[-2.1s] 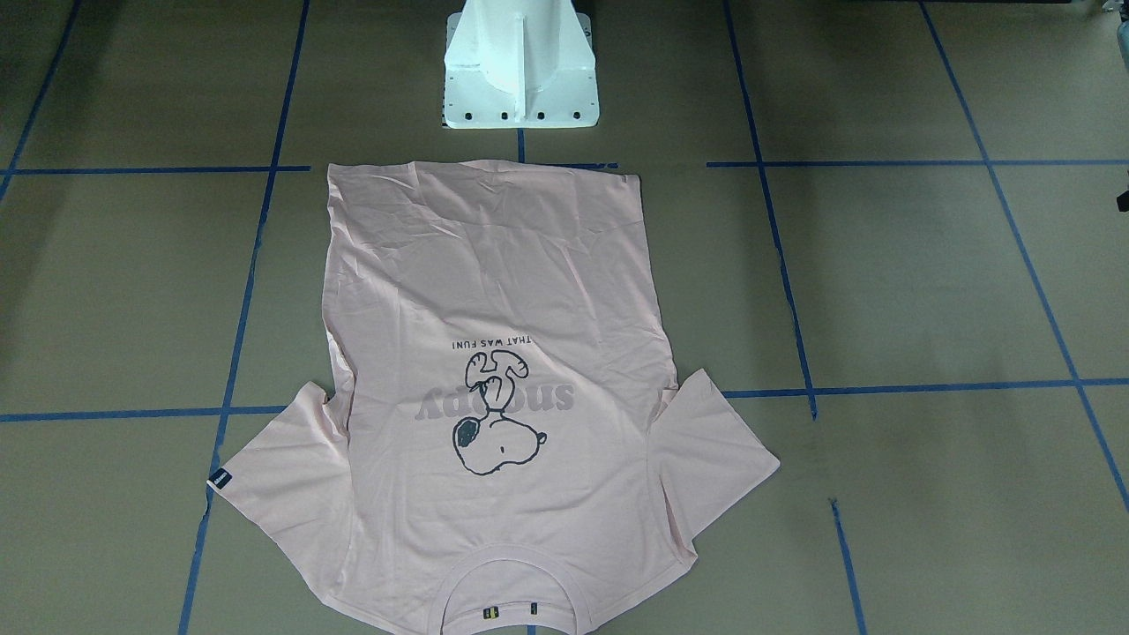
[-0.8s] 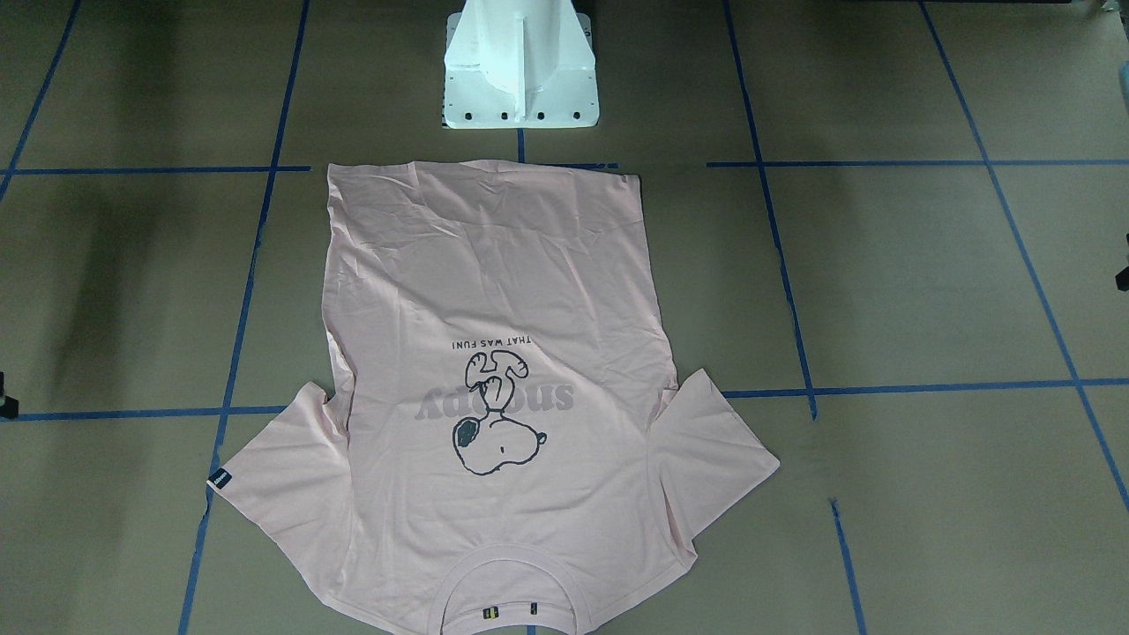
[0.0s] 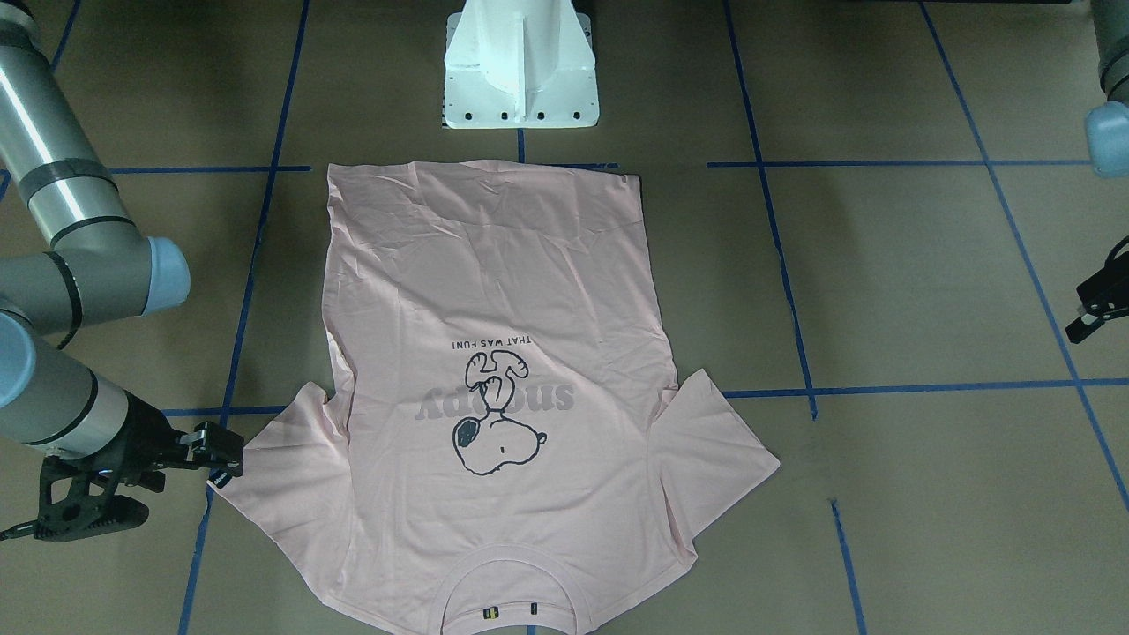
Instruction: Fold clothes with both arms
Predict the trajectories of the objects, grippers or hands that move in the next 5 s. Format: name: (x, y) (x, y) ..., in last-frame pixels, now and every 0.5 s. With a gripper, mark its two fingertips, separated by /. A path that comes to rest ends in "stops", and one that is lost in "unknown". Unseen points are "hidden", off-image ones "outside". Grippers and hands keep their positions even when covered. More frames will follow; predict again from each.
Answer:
robot's left gripper: outside/(1075, 339) outside/(1074, 342) outside/(1075, 341) outside/(1077, 339) outside/(1077, 339) outside/(1078, 340) outside/(1078, 340) outside/(1078, 343) (1116, 392)/(1035, 373) (890, 415)/(820, 412) (816, 455)/(752, 456)
robot's right gripper: (235, 470)/(162, 485) (248, 471)/(179, 483) (248, 472)/(187, 481) (243, 473)/(204, 479) (241, 484)/(240, 484) (310, 476)/(309, 476) (406, 446)/(405, 446) (443, 481)/(436, 483) (487, 463)/(427, 472) (474, 420)/(402, 422) (435, 426)/(364, 421)

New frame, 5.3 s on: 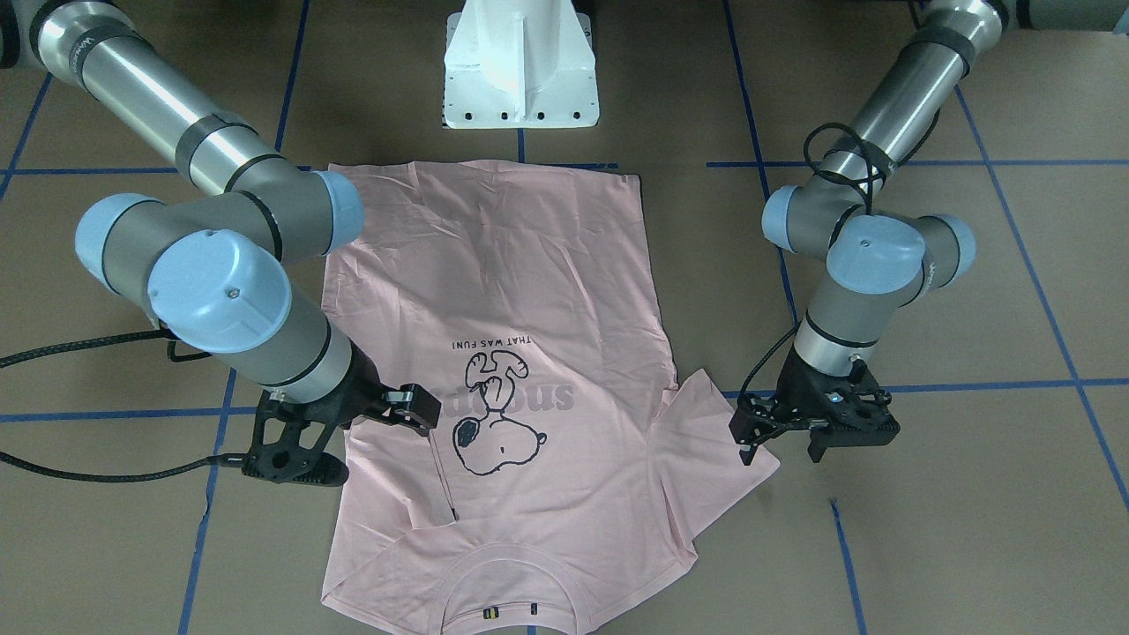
robot's left gripper: (803, 464)/(740, 466) (800, 468)/(739, 472) (785, 473)/(742, 475) (757, 474)/(756, 474) (685, 445)/(684, 445) (563, 455)/(562, 455) (572, 446)/(534, 452) (606, 339)/(543, 343) (666, 256)/(607, 257) (672, 233)/(613, 232) (669, 225)/(609, 224)
robot's right gripper: (408, 434)/(336, 427) (389, 440)/(318, 432) (388, 441)/(316, 432) (385, 440)/(313, 431) (365, 432)/(294, 424) (324, 423)/(253, 419) (321, 418)/(250, 414) (332, 319)/(268, 318) (371, 220)/(315, 215) (378, 191)/(324, 185) (370, 186)/(317, 178)

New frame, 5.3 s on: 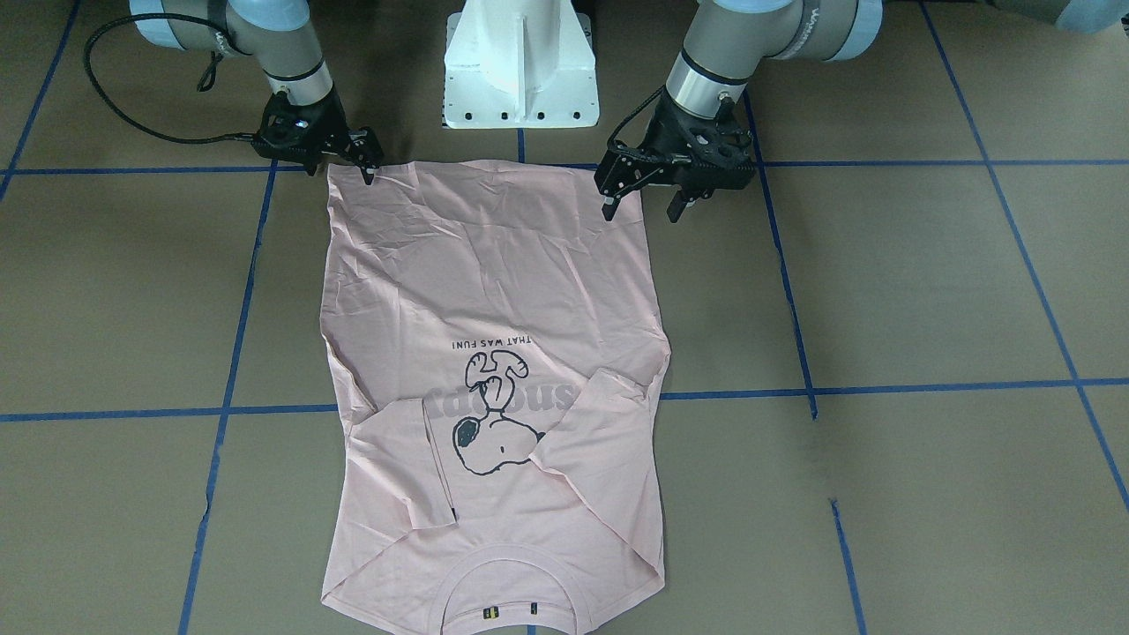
robot's left gripper: (667, 221)/(607, 219) (666, 219)/(606, 216) (666, 219)/(606, 216) (663, 215)/(603, 213) (640, 169)/(591, 183) (632, 148)/(589, 170) (637, 158)/(597, 180) (643, 160)/(605, 183) (645, 165)/(608, 187) stops
robot's right gripper: (369, 183)/(316, 175) (368, 181)/(320, 173) (353, 180)/(338, 178) (349, 174)/(348, 174) (353, 167)/(352, 167) stops

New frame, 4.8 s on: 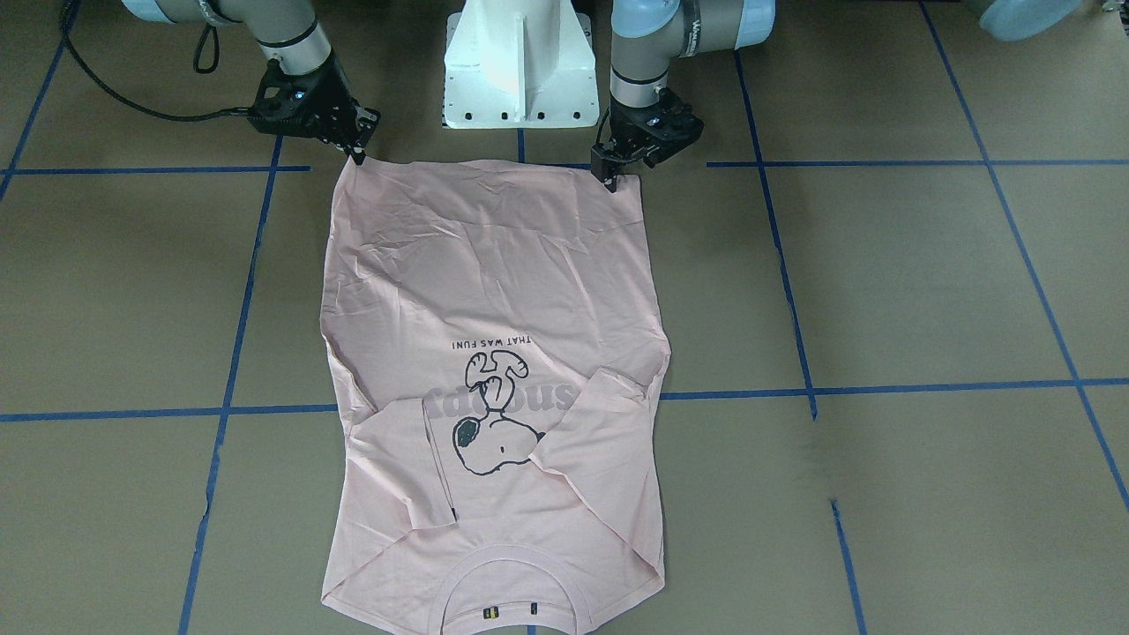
pink Snoopy T-shirt: (494, 395) (495, 393) (496, 390) (501, 368) (508, 351) (516, 334) (523, 338) (527, 361) (529, 375) stops
robot's left gripper: (645, 169)/(609, 191) (633, 179)/(619, 188) (623, 178)/(622, 179) (620, 141)/(619, 142) (626, 68)/(625, 69) (636, 76)/(634, 77) (667, 171)/(665, 171) (690, 300)/(688, 301) (728, 385)/(726, 386) (720, 402)/(718, 402) (711, 401)/(708, 402)
robot's right gripper: (360, 163)/(359, 163) (360, 163)/(358, 163) (357, 162)/(355, 162) (346, 137)/(345, 137) (341, 71)/(340, 71) (342, 111)/(340, 112) (351, 222)/(349, 222) (360, 360)/(358, 360) (348, 449)/(346, 449) (344, 461)/(343, 461) (354, 457)/(351, 457)

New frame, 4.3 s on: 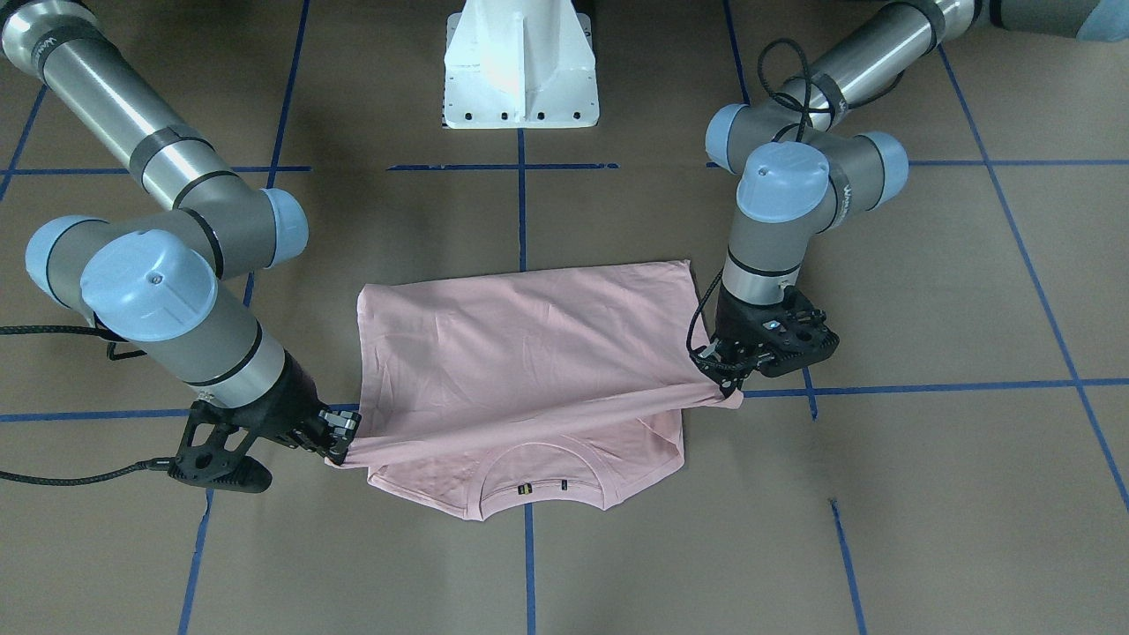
pink Snoopy T-shirt: (531, 383) (531, 383) (531, 383) (531, 383) (531, 383) (531, 383) (531, 383) (521, 371) (493, 338) (466, 306) (448, 282)
robot's left gripper: (727, 398)/(725, 399) (713, 402)/(711, 403) (715, 400)/(702, 404) (734, 387)/(683, 404) (726, 365)/(665, 381) (711, 349)/(651, 364) (701, 340)/(641, 353) (699, 338)/(638, 351) (693, 334)/(633, 348) (678, 321)/(619, 334) (645, 283)/(588, 295)
robot's right gripper: (341, 460)/(339, 459) (350, 460)/(348, 459) (369, 456)/(340, 453) (389, 436)/(322, 432) (384, 335)/(325, 334) (403, 306)/(350, 302) (399, 303)/(355, 299) (376, 300)/(373, 299) (369, 278)/(368, 278) (344, 193)/(343, 193) (339, 122)/(335, 122)

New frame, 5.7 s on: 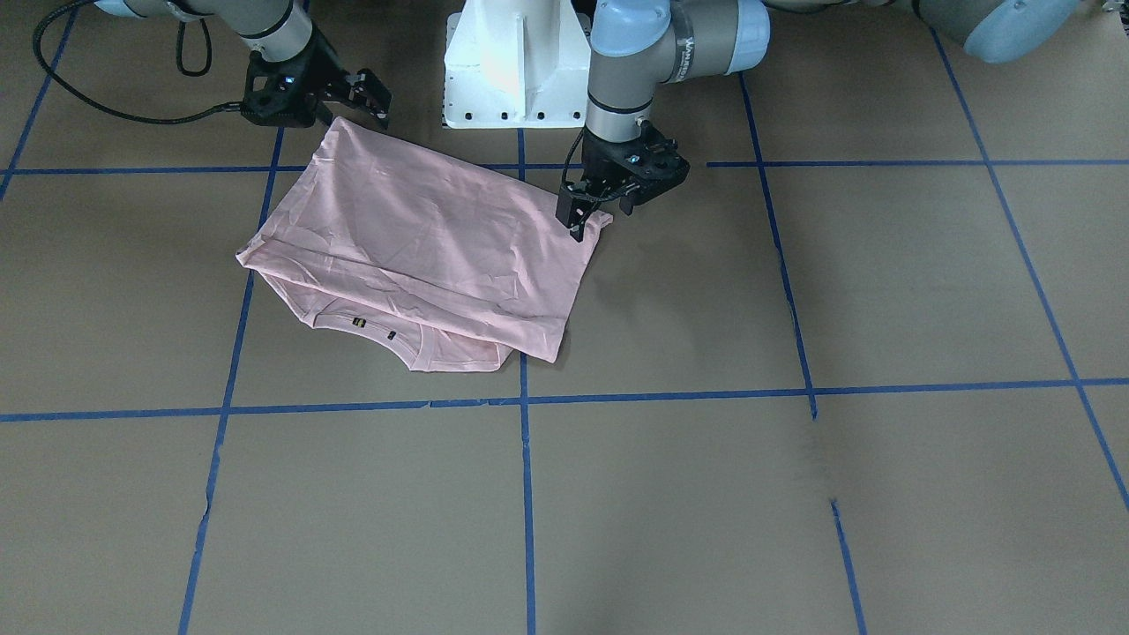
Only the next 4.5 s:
pink Snoopy T-shirt: (427, 252) (427, 252) (427, 252) (427, 252) (441, 266) (465, 295) (490, 324) (507, 343) (510, 347) (513, 351)
robot's left gripper: (622, 217)/(576, 241) (619, 202)/(576, 228) (615, 208)/(577, 232) (598, 225)/(594, 227) (615, 255)/(614, 255) (642, 342)/(642, 343) (634, 435)/(633, 436) (629, 480)/(620, 484) (656, 413)/(598, 436) (638, 255)/(591, 282)
robot's right gripper: (385, 126)/(333, 123) (395, 134)/(341, 133) (393, 136)/(339, 135) (392, 137)/(339, 135) (392, 138)/(339, 137) (392, 141)/(338, 139) (390, 148)/(336, 146) (387, 156)/(334, 153) (382, 162)/(328, 159) (379, 165)/(326, 162)

